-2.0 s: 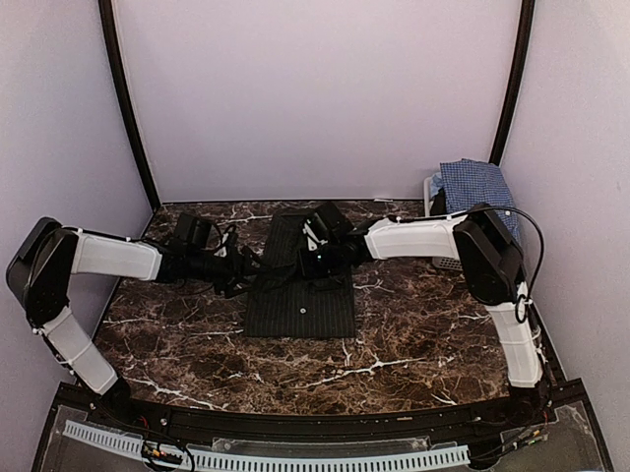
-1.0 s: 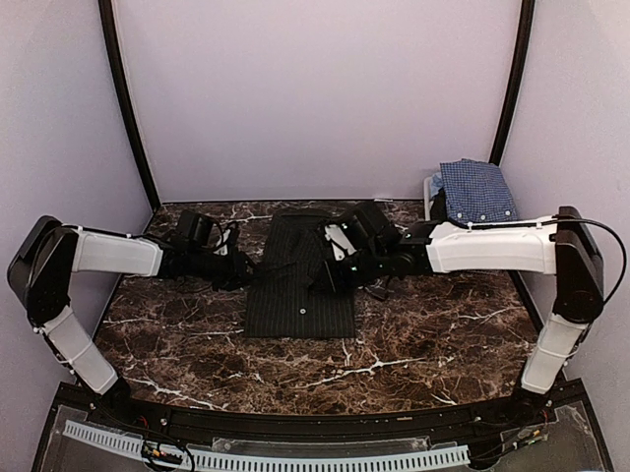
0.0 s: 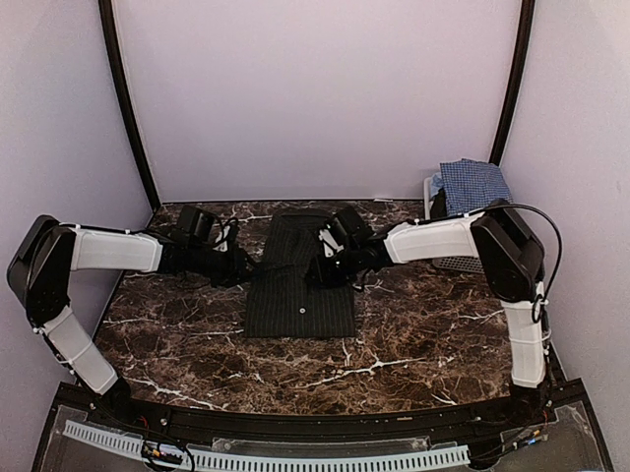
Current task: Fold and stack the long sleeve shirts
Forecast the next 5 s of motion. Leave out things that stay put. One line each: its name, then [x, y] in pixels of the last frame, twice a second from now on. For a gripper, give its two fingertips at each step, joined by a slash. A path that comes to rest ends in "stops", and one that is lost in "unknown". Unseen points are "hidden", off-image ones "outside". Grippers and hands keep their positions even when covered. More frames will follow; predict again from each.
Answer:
dark pinstriped shirt: [302, 276] [302, 276] [302, 276] [302, 276] [302, 276] [302, 276] [302, 276] [304, 276] [313, 275] stops
robot's left gripper: [255, 277]/[262, 272] [255, 276]/[262, 271] [255, 276]/[262, 271] [255, 276]/[262, 271] [255, 274]/[262, 269] [257, 273]/[264, 269] [273, 268]/[278, 265] [278, 268]/[283, 265] [280, 257]/[285, 255] [269, 255]/[275, 252] [253, 301]/[259, 297]
robot's right gripper: [307, 281]/[319, 280] [304, 283]/[320, 282] [298, 283]/[314, 286] [288, 286]/[304, 290] [277, 260]/[290, 264] [285, 256]/[297, 259] [303, 251]/[316, 253] [297, 266]/[306, 266] [324, 277]/[332, 278] [346, 267]/[354, 269] [356, 271]/[365, 273]

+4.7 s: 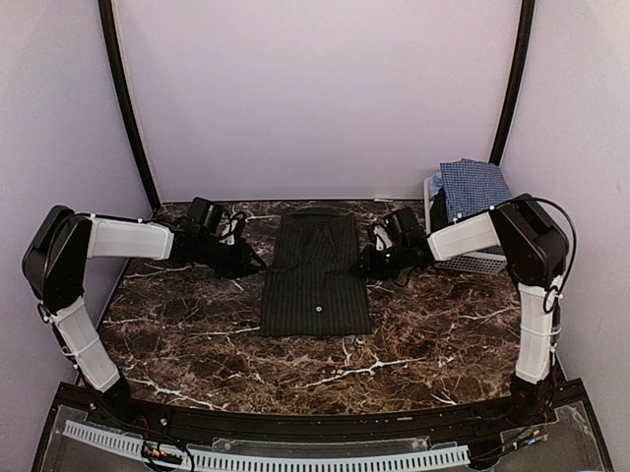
dark pinstriped shirt: [316, 275] [316, 275] [319, 279] [321, 281] [321, 281] [321, 281] [321, 283] [320, 299] [321, 294] [323, 274] [313, 295]
robot's left gripper: [259, 270]/[265, 267] [258, 311]/[265, 307] [258, 319]/[265, 315] [261, 341]/[268, 338] [263, 346]/[270, 342] [269, 346]/[272, 345] [271, 346]/[271, 345] [266, 352]/[266, 352] [263, 315]/[263, 314] [285, 249]/[286, 249] [278, 275]/[278, 275]
robot's right gripper: [352, 271]/[359, 273] [343, 271]/[353, 272] [358, 329]/[366, 330] [373, 333]/[383, 334] [375, 341]/[385, 341] [370, 340]/[380, 340] [371, 343]/[371, 343] [374, 357]/[374, 357] [358, 304]/[358, 304] [351, 241]/[351, 241] [345, 266]/[345, 266]

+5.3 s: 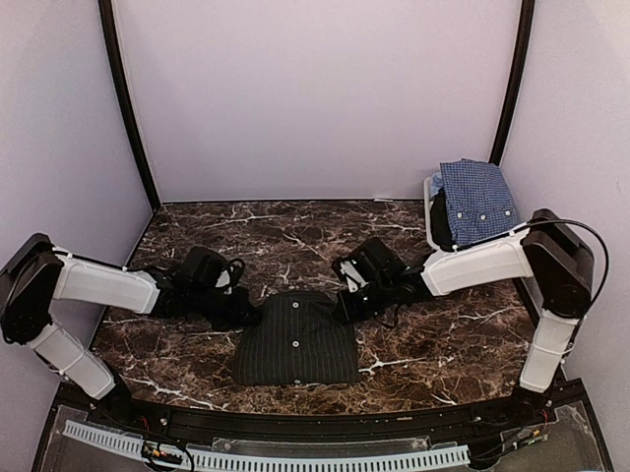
dark pinstriped shirt: [297, 340] [300, 337] [307, 326] [314, 310] [318, 302] [318, 302] [318, 302] [318, 302] [318, 302] [321, 297] [325, 302]
robot's left gripper: [260, 316]/[260, 316] [253, 304]/[253, 304] [250, 291]/[250, 290] [259, 272]/[263, 269] [256, 254]/[268, 246] [263, 272]/[275, 265] [259, 274]/[271, 267] [263, 272]/[276, 266] [271, 270]/[271, 270] [276, 262]/[277, 262] [286, 251]/[286, 251]
robot's right gripper: [336, 314]/[336, 314] [344, 299]/[344, 299] [352, 287]/[352, 287] [355, 271]/[356, 271] [338, 258]/[359, 256] [303, 258]/[322, 253] [346, 259]/[363, 256] [348, 262]/[362, 261] [353, 264]/[353, 264] [356, 247]/[356, 247] [374, 262]/[374, 262]

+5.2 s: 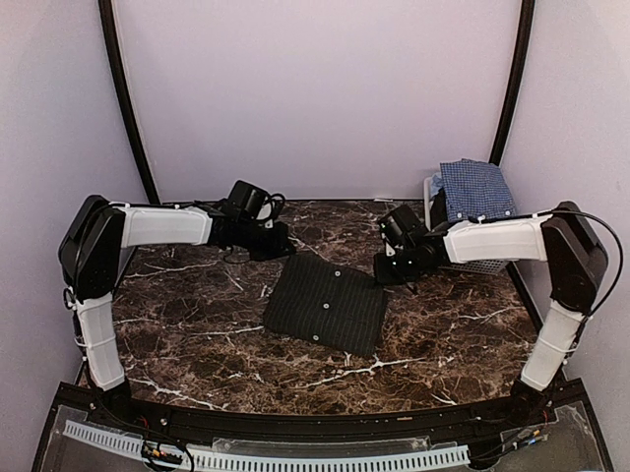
dark pinstriped shirt: [327, 304] [325, 303] [322, 297] [328, 296] [332, 295] [334, 293] [325, 303] [311, 317] stops
robot's left gripper: [294, 251]/[294, 251] [299, 258]/[299, 258] [287, 254]/[287, 254] [275, 259]/[286, 254] [286, 263]/[295, 260] [298, 293]/[306, 291] [296, 320]/[303, 317] [268, 312]/[278, 309] [260, 301]/[266, 298] [270, 287]/[276, 284] [248, 292]/[261, 285]
robot's right gripper: [382, 276]/[382, 276] [374, 285]/[374, 285] [364, 254]/[364, 254] [380, 262]/[387, 262] [346, 249]/[363, 246] [341, 272]/[354, 269] [329, 275]/[341, 273] [288, 285]/[302, 282] [304, 285]/[317, 282] [337, 332]/[349, 330] [335, 314]/[349, 314]

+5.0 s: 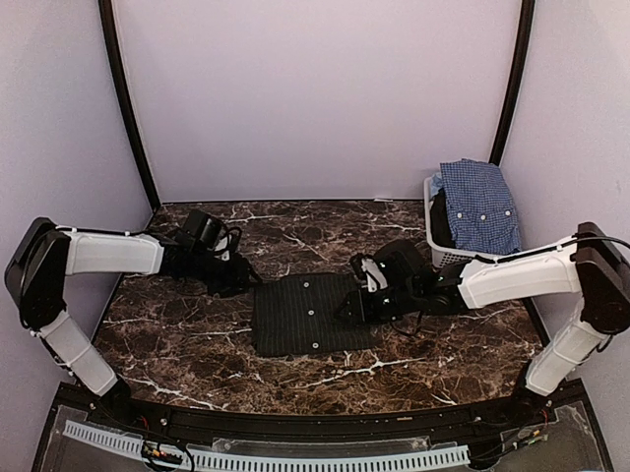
dark pinstriped shirt: [311, 315] [311, 315] [312, 315] [312, 311] [287, 298] [274, 292] [260, 283] [259, 280] [263, 281] [259, 279] [256, 277]
robot's left gripper: [249, 290]/[262, 284] [240, 332]/[257, 321] [261, 332]/[276, 323] [268, 321]/[269, 321] [245, 293]/[246, 293] [232, 283]/[233, 282] [242, 255]/[243, 254] [278, 249]/[279, 249] [276, 253]/[277, 253] [250, 243]/[251, 243] [244, 249]/[245, 248]
robot's right gripper: [335, 315]/[348, 315] [346, 296]/[363, 297] [366, 299]/[383, 299] [365, 299]/[382, 299] [340, 300]/[353, 299] [314, 297]/[320, 297] [287, 307]/[292, 307] [249, 314]/[255, 316] [273, 304]/[277, 306] [285, 305]/[290, 307] [292, 291]/[297, 292]

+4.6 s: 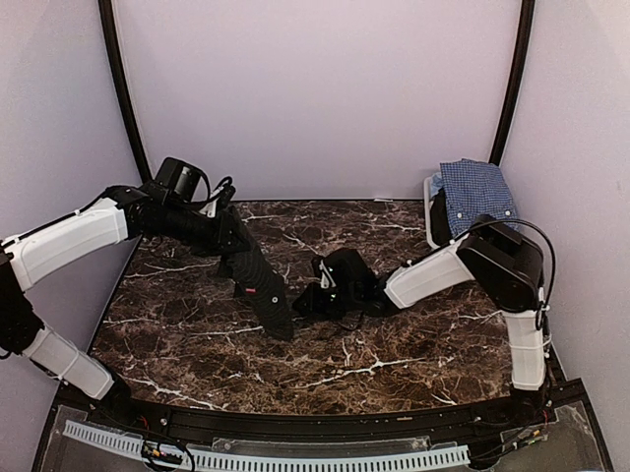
dark pinstriped shirt: [257, 277] [255, 277] [264, 274] [343, 281] [343, 281] [343, 281] [343, 281] [340, 276] [311, 300] [310, 314] [310, 314]
robot's left gripper: [248, 248]/[249, 247] [242, 249]/[243, 249] [259, 242]/[260, 242] [371, 285]/[392, 284] [291, 254]/[310, 244] [286, 303]/[302, 288] [297, 303]/[312, 287] [312, 275]/[315, 273] [273, 288]/[285, 282] [239, 301]/[258, 295] [246, 291]/[262, 285]
robot's right gripper: [294, 305]/[300, 307] [290, 290]/[295, 291] [317, 273]/[324, 276] [400, 234]/[419, 240] [389, 282]/[410, 283] [384, 277]/[408, 278] [382, 287]/[401, 287] [383, 283]/[384, 283] [356, 313]/[362, 313] [358, 301]/[374, 301] [344, 278]/[357, 277]

